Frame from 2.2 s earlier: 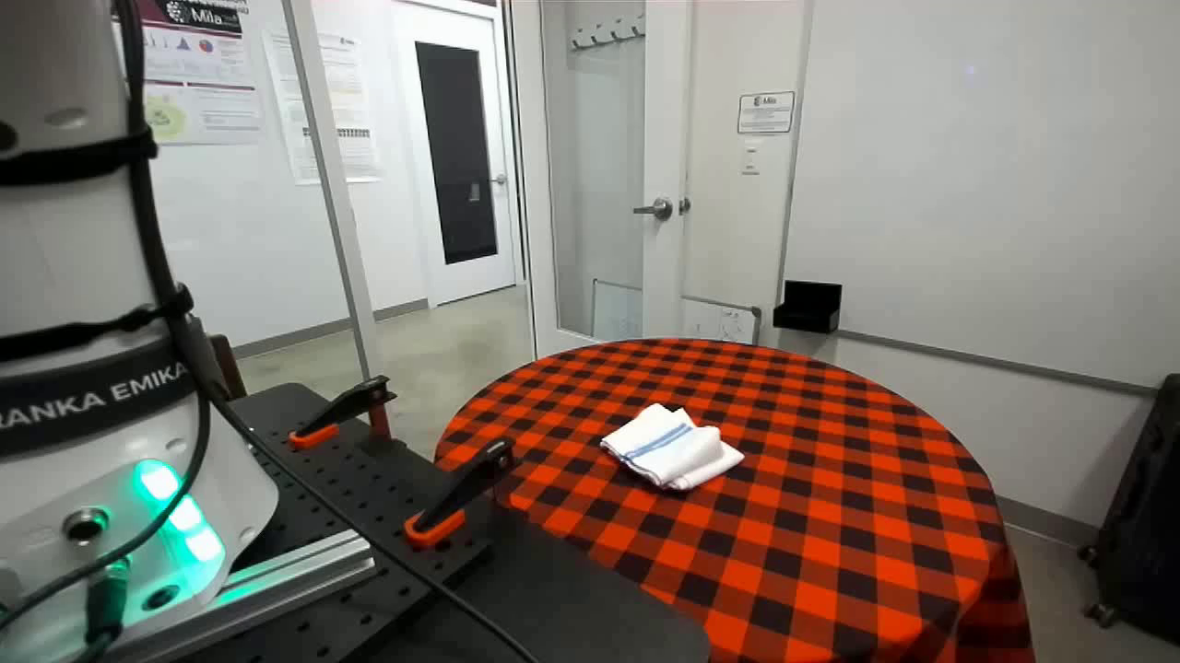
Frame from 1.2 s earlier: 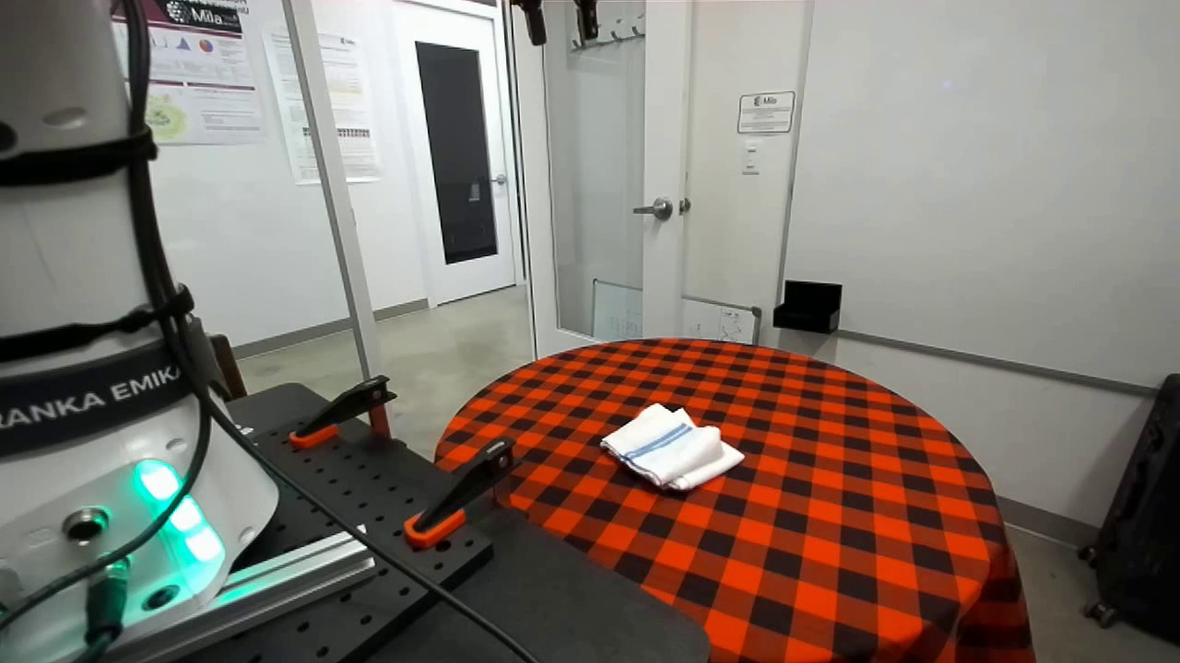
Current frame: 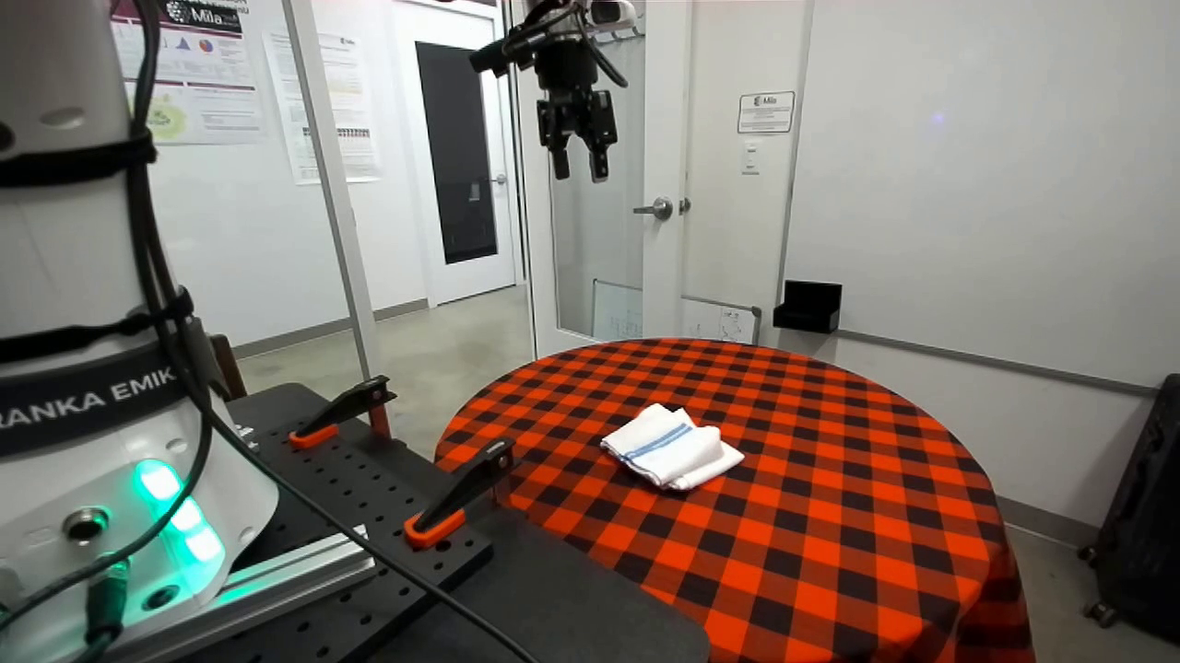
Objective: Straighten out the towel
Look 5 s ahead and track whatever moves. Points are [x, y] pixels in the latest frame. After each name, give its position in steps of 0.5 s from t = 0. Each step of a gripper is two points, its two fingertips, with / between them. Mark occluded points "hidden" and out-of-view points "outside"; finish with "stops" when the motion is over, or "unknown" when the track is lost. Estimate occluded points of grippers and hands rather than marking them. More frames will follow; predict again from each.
gripper: [602, 182]/[566, 180] [606, 181]/[571, 179] [598, 205]/[564, 201] [593, 295]/[566, 283] [597, 338]/[577, 321] [620, 371]/[604, 355] [632, 399]/[615, 386] [649, 402]/[633, 390] [663, 414]/[646, 403] [661, 416]/[650, 410] [661, 415]/[660, 414]

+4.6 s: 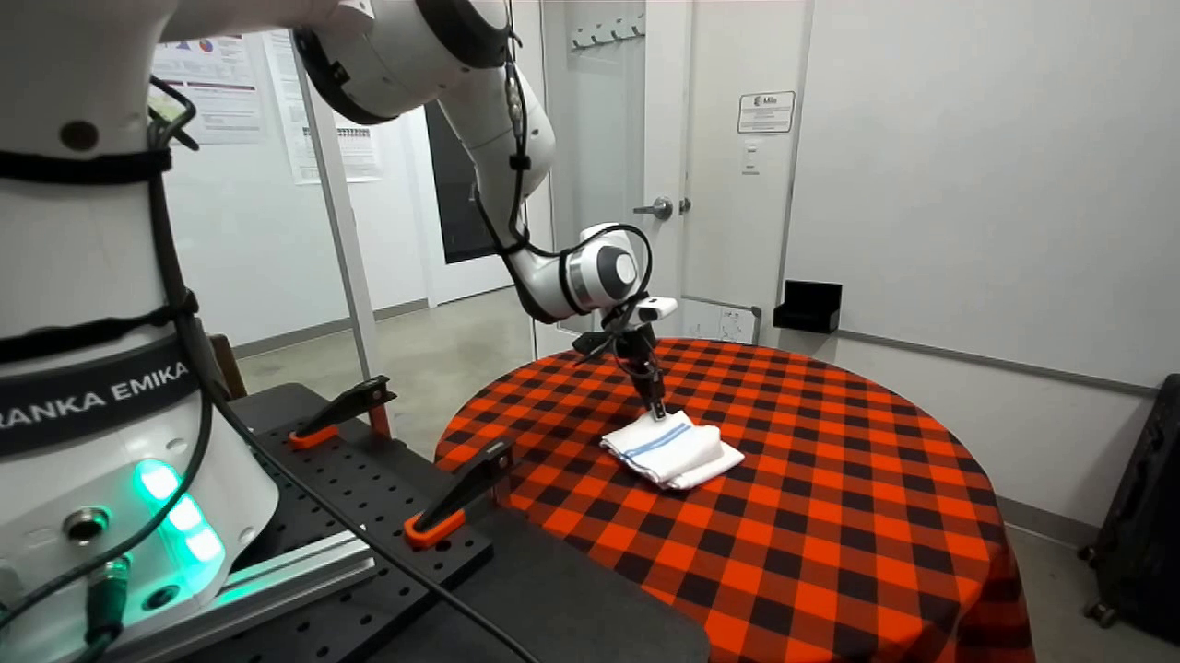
white towel with blue stripes: [671, 449] [671, 449] [667, 436] [662, 421] [655, 405] [642, 373] [630, 342] [613, 311] [578, 280] [561, 247] [583, 211]
gripper: [661, 417]/[652, 412] [661, 414]/[661, 414] [651, 392]/[650, 392] [646, 351]/[645, 350] [629, 305]/[628, 304] [607, 254]/[606, 253] [596, 200]/[595, 199] [577, 168]/[576, 166] [556, 135]/[554, 134] [546, 97]/[544, 96] [576, 38]/[575, 37]

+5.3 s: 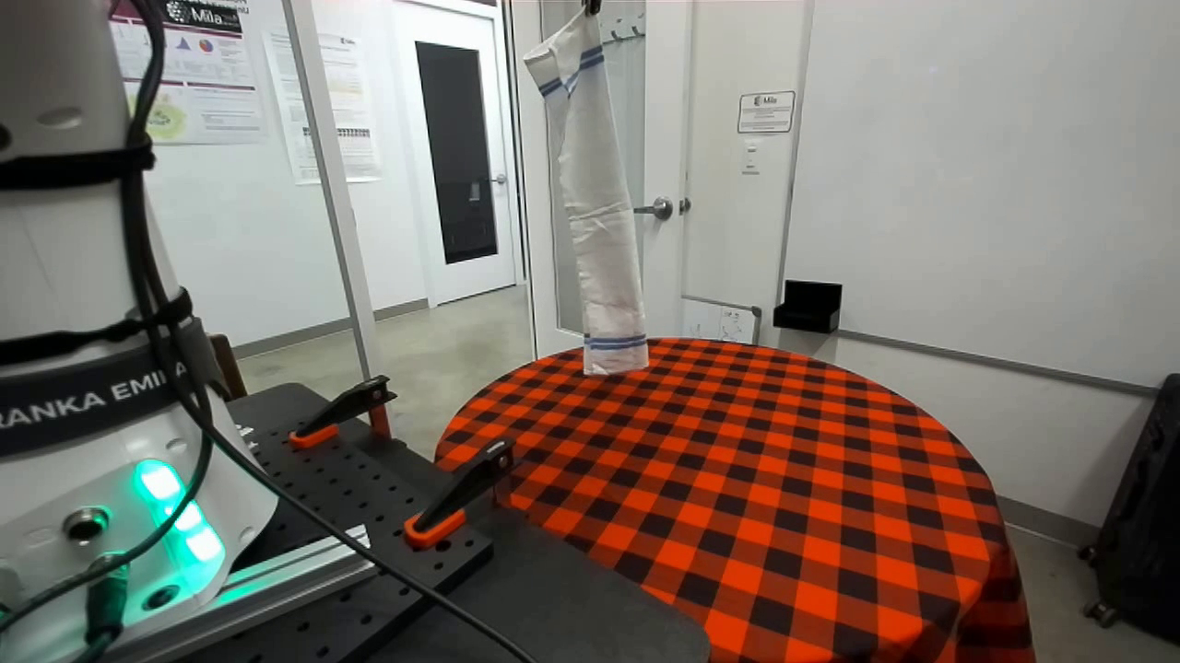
white towel with blue stripes: [599, 192] [646, 183] [712, 199] [783, 269] [769, 324] [690, 334] [645, 362] [616, 400] [606, 414] [611, 434] [621, 453]
gripper: [593, 15]/[591, 13] outside outside outside outside [649, 51]/[647, 51] [590, 157]/[588, 157] [586, 222]/[585, 222] [572, 239]/[570, 238] [536, 269]/[525, 259] [538, 279]/[514, 255]

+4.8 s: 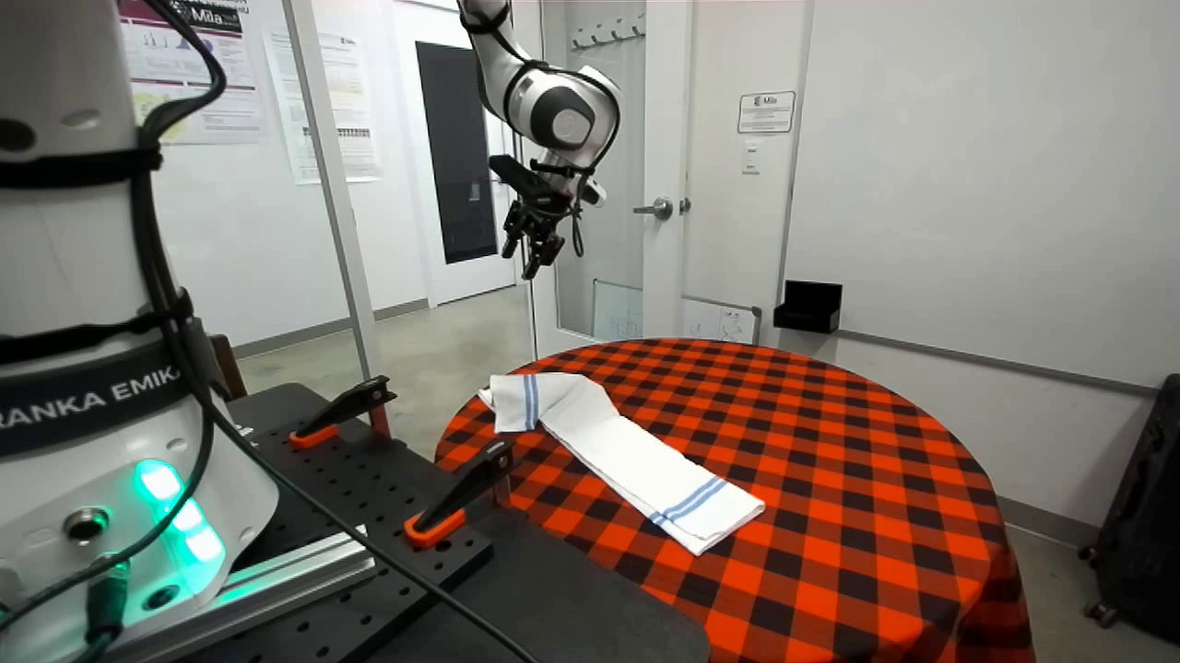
gripper: [526, 280]/[507, 261] [567, 286]/[540, 263] [611, 313]/[579, 293] [604, 320]/[579, 297] [561, 341]/[543, 318] [528, 363]/[512, 343] [521, 379]/[508, 360] [518, 389]/[507, 370] [507, 393]/[500, 382] [507, 382]/[506, 381] [519, 353]/[518, 353]

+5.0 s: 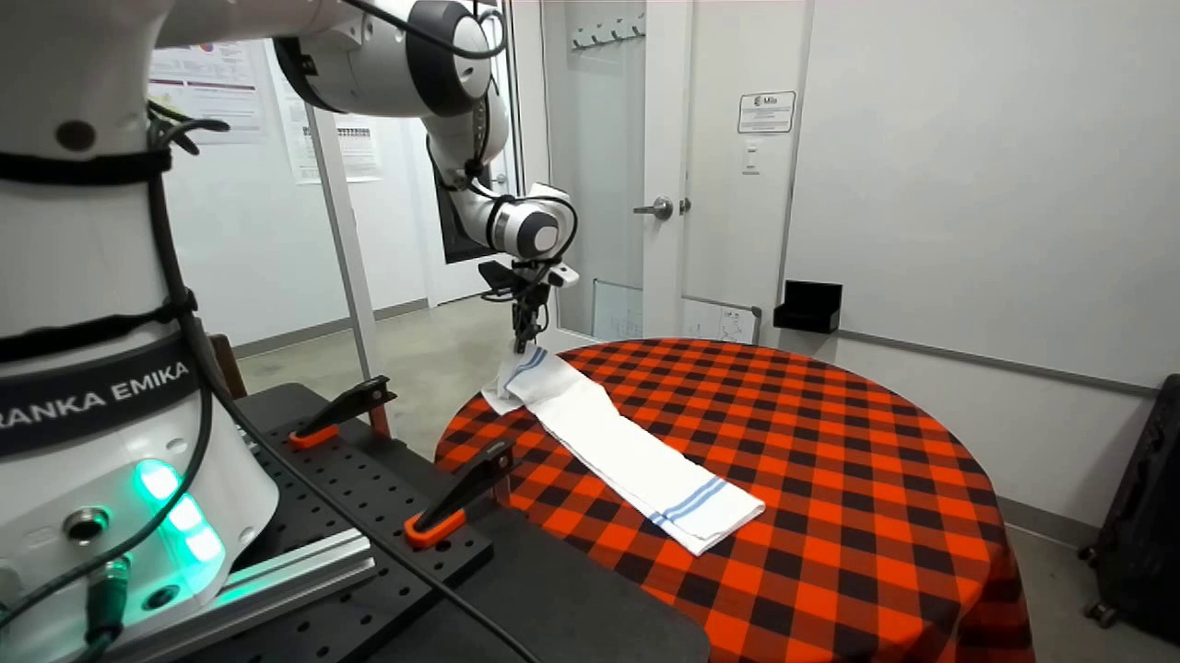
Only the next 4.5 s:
gripper: [519, 353]/[518, 353] [520, 343]/[520, 343] [522, 342]/[521, 342] [525, 339]/[518, 331] [533, 328]/[516, 311] [553, 318]/[533, 300] [604, 333]/[577, 317] [631, 353]/[601, 338] [660, 359]/[624, 345] [670, 349]/[625, 333]

